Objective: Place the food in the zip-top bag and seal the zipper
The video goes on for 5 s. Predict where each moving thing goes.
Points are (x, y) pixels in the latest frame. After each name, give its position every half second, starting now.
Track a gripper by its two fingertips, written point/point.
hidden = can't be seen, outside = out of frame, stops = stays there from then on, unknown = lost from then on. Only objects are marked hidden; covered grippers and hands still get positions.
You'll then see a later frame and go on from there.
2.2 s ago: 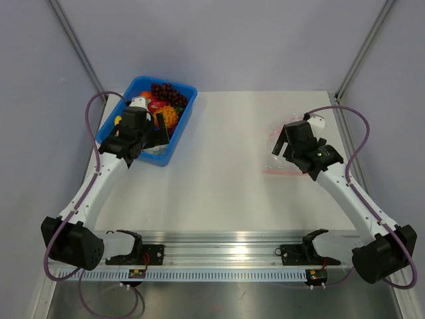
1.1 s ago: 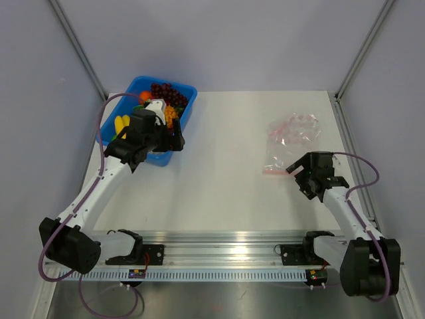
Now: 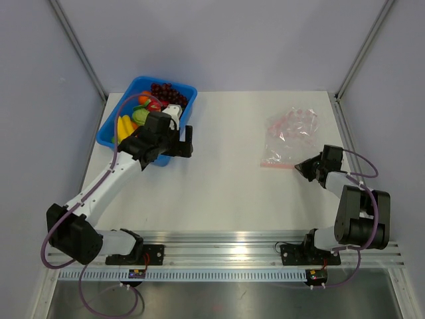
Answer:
clear zip-top bag with pink zipper: (290, 138) (290, 138) (290, 138) (290, 136) (291, 134) (285, 138) (273, 146) (265, 152) (261, 156) stops
robot's left gripper: (170, 146)/(192, 149) (186, 148)/(208, 156) (185, 147)/(207, 156) (184, 147)/(207, 156) (186, 147)/(208, 156) (190, 146)/(211, 155) (226, 146)/(244, 162) (253, 160)/(266, 177) (260, 159)/(272, 171) (260, 156)/(271, 165) (263, 158)/(267, 162)
robot's right gripper: (297, 166)/(297, 166) (297, 161)/(300, 167) (292, 162)/(294, 170) (294, 160)/(296, 166) (294, 161)/(294, 161) (297, 150)/(297, 150) (288, 155)/(288, 155) (278, 157)/(278, 157) (275, 155)/(275, 155) stops

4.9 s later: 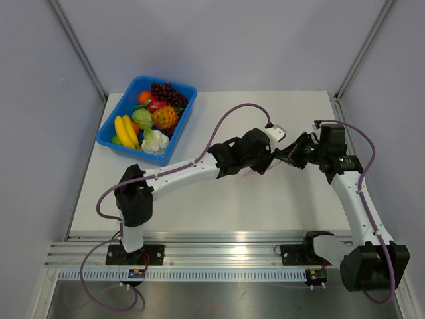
clear zip-top bag with pink zipper: (260, 155) (263, 150) (265, 150) (264, 152) (265, 143) (262, 140) (261, 156) stops
robot's left gripper: (261, 157)/(269, 164) (262, 154)/(262, 154) (263, 154)/(263, 154) (263, 155)/(263, 155) (248, 141)/(248, 141) (241, 138)/(241, 138) (241, 151)/(251, 154) (246, 146)/(256, 150) (248, 138)/(258, 142) (251, 147)/(261, 150) (255, 149)/(264, 152)
robot's right gripper: (275, 155)/(275, 155) (278, 149)/(289, 157) (280, 150)/(293, 160) (272, 155)/(274, 156) (282, 151)/(282, 151) (281, 143)/(281, 143) (268, 153)/(268, 153) stops

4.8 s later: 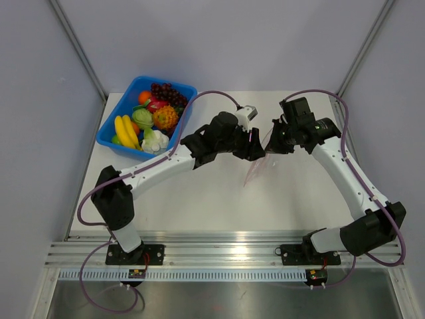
clear zip-top bag with pink zipper: (263, 158) (262, 157) (267, 155) (266, 152) (264, 150) (264, 152) (263, 148) (260, 147) (254, 151) (245, 142) (249, 139)
robot's left gripper: (255, 150)/(264, 153) (259, 146)/(266, 148) (258, 149)/(258, 149) (257, 145)/(257, 145) (260, 146)/(260, 146) (258, 147)/(258, 147) (247, 151)/(247, 151) (251, 141)/(251, 141) (235, 147)/(235, 147) (219, 147)/(219, 147) (220, 137)/(233, 138)
robot's right gripper: (266, 151)/(266, 151) (266, 151)/(266, 151) (269, 152)/(269, 152) (266, 147)/(275, 149) (260, 152)/(269, 154) (260, 153)/(269, 154) (278, 144)/(278, 144) (287, 127)/(287, 127) (267, 145)/(267, 145) (255, 132)/(255, 132) (261, 128)/(261, 128)

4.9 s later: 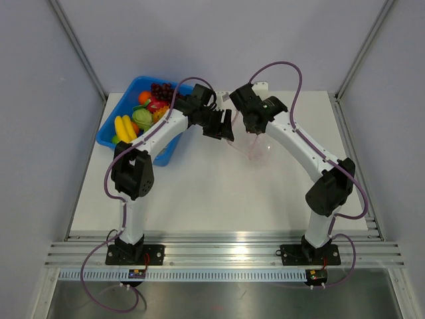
clear zip-top bag with pink zipper: (250, 138) (246, 143) (246, 143) (247, 144) (246, 146) (241, 145) (237, 146) (243, 145) (246, 142) stops
blue bin of toy produce: (147, 120) (147, 120) (147, 120) (144, 130) (141, 136) stops
bunch of dark red grapes: (169, 95) (169, 95) (169, 95) (164, 103) (161, 108) stops
robot's left gripper: (221, 138)/(233, 139) (175, 117)/(190, 115) (174, 139)/(183, 139) (173, 153)/(177, 153) (180, 136)/(191, 135) (218, 147)/(229, 146) (223, 134)/(234, 132) (236, 139)/(242, 138) (242, 138)/(242, 138) (237, 139)/(237, 139) (235, 139)/(235, 139)
robot's right gripper: (260, 128)/(260, 128) (262, 131)/(262, 131) (261, 131)/(261, 131) (264, 133)/(264, 133) (262, 134)/(262, 134) (255, 134)/(255, 134) (255, 136)/(255, 136) (256, 137)/(256, 137) (264, 139)/(266, 139) (260, 144)/(268, 146) (254, 143)/(266, 146)

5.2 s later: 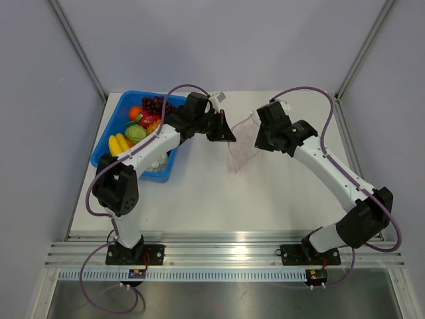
clear zip-top bag with pink zipper: (245, 141) (258, 139) (254, 150) (250, 148) (246, 146) (246, 146) (245, 144) stops
robot's left gripper: (235, 139)/(235, 139) (240, 136)/(240, 136) (233, 148)/(235, 148) (214, 148)/(226, 147) (202, 133)/(213, 132) (143, 113)/(157, 104) (135, 108)/(139, 102) (132, 110)/(135, 105) (136, 105)/(138, 100) (138, 105)/(140, 100) (141, 108)/(141, 105)
robot's right gripper: (259, 144)/(260, 144) (279, 121)/(279, 121) (265, 143)/(265, 143) (253, 141)/(253, 141) (245, 138)/(245, 138) (245, 139)/(245, 139) (244, 137)/(244, 137) stops

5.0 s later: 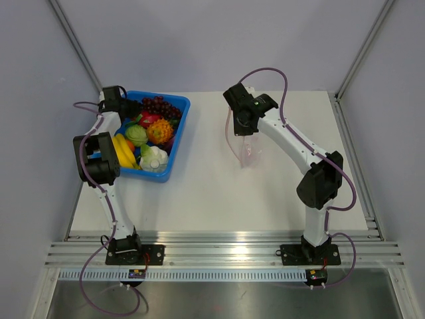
clear zip-top bag with pink zipper: (244, 142) (244, 142) (244, 142) (243, 143) (243, 144) (223, 138) (211, 144) (210, 143) (209, 140) (204, 136) (199, 138)
bunch of dark red grapes: (161, 108) (161, 108) (161, 108) (157, 109) (145, 114) (137, 114) (141, 116) (150, 115) (153, 117) (157, 116) (161, 109)
robot's left gripper: (141, 108)/(141, 105) (141, 107)/(142, 105) (141, 106)/(141, 106) (136, 99)/(136, 99) (132, 97)/(132, 97) (131, 90)/(131, 90) (139, 94)/(139, 94) (146, 94)/(146, 94) (149, 95)/(149, 95) (154, 93)/(154, 93) (159, 81)/(159, 81)
robot's right gripper: (243, 134)/(243, 134) (243, 134)/(243, 134) (243, 134)/(243, 134) (242, 136)/(242, 136) (242, 138)/(242, 138) (218, 132)/(218, 132) (208, 143)/(212, 142) (207, 143)/(215, 141) (210, 139)/(210, 139) (205, 131)/(205, 131) (199, 137)/(199, 137)

